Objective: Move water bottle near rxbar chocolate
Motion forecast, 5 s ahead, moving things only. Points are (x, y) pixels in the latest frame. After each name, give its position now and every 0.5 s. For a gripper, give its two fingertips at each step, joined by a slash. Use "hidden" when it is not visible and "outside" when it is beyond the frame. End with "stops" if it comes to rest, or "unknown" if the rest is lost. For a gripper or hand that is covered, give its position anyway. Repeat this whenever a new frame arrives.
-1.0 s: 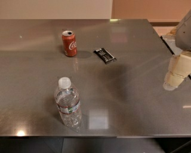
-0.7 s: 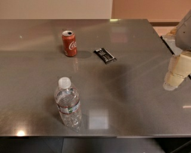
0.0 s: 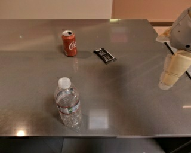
clear plastic water bottle: (68, 104) (68, 104) (68, 104) (68, 104) (68, 104) (68, 104) (68, 104) (70, 101) (74, 92) (85, 74) (99, 55)
robot gripper: (157, 40)/(162, 87) (138, 47)/(148, 93) (121, 53)/(133, 102) (105, 59)/(115, 110) (91, 63)/(99, 120) (79, 69)/(86, 130) (69, 77)/(71, 123) (65, 82)/(62, 110) (69, 76)/(65, 97) (82, 59)/(77, 76) (98, 42)/(92, 56)

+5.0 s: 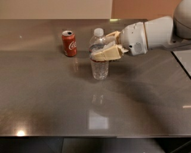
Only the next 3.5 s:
clear plastic water bottle: (99, 55) (109, 45) (116, 43) (120, 44) (122, 46) (121, 46) stops
robot gripper: (98, 42)/(92, 56) (108, 33)/(102, 44) (115, 32)/(109, 41) (120, 34)/(113, 42) (122, 36)/(115, 43) (120, 37)/(114, 44) stops

